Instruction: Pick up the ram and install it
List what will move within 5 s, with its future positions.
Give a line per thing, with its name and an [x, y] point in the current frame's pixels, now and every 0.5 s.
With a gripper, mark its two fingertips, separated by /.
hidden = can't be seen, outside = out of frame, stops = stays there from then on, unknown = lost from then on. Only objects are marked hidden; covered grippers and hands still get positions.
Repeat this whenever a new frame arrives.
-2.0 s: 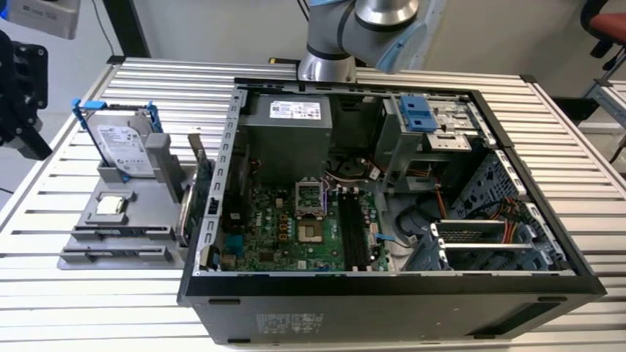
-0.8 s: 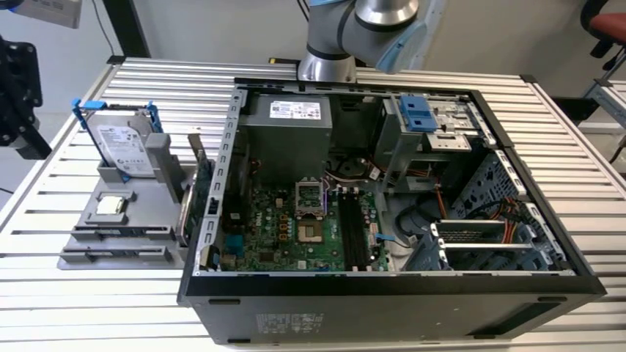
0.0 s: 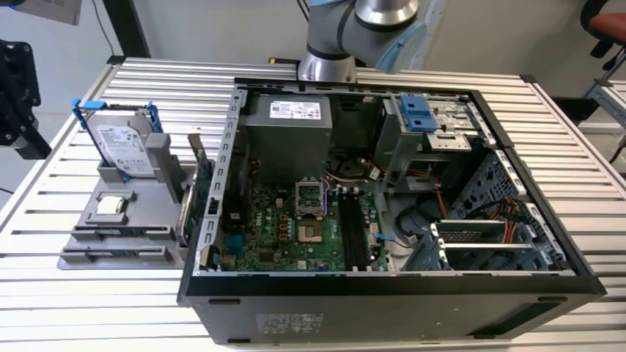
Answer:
gripper: [39, 152]/[39, 152] [38, 153]/[38, 153] [38, 153]/[38, 153] [48, 116]/[10, 178] [48, 116]/[10, 178] [49, 117]/[11, 179] [54, 122]/[15, 184] [58, 127]/[20, 189] [62, 126]/[26, 188] [64, 128]/[30, 190] [68, 134]/[34, 195]

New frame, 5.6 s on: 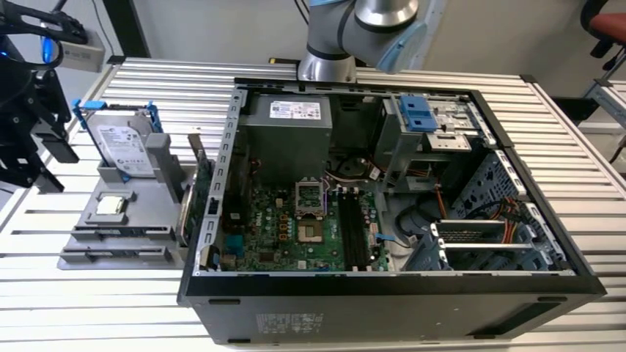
gripper: [71, 138]/[38, 199] [74, 142]/[42, 203] [77, 148]/[47, 209] [81, 152]/[51, 212] [84, 157]/[55, 217] [87, 162]/[60, 222] [93, 169]/[67, 229] [96, 175]/[71, 234] [98, 181]/[73, 240] [100, 184]/[76, 244] [103, 187]/[79, 246]

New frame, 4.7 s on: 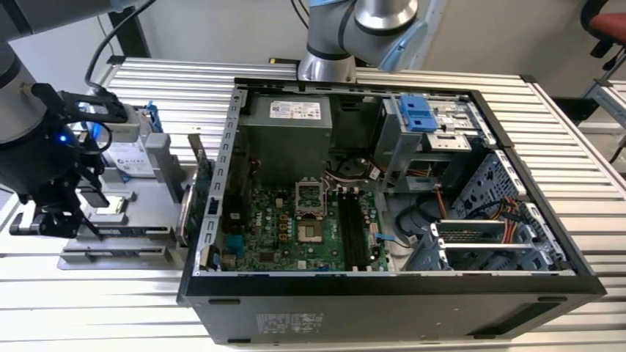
gripper: [101, 186]/[77, 245] [104, 189]/[81, 247] [106, 191]/[83, 250] [108, 193]/[85, 252] [110, 195]/[87, 253] [111, 198]/[89, 256] [113, 201]/[91, 258] [115, 203]/[93, 260] [116, 206]/[95, 263] [117, 210]/[96, 266] [119, 212]/[98, 269]

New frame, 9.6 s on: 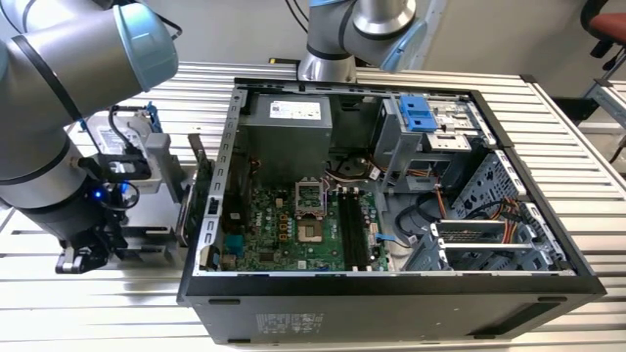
RAM stick: [115, 254] [115, 254] [115, 254] [115, 254] [115, 254] [115, 254] [113, 253] [110, 249] [106, 244] [103, 241] [101, 239]
gripper: [123, 222]/[102, 278] [121, 228]/[104, 273] [116, 253]/[116, 253] [116, 253]/[116, 253] [116, 253]/[116, 253] [116, 253]/[116, 253] [114, 251]/[114, 251] [110, 246]/[110, 246] [107, 242]/[107, 242] [105, 241]/[105, 241] [102, 237]/[102, 237]

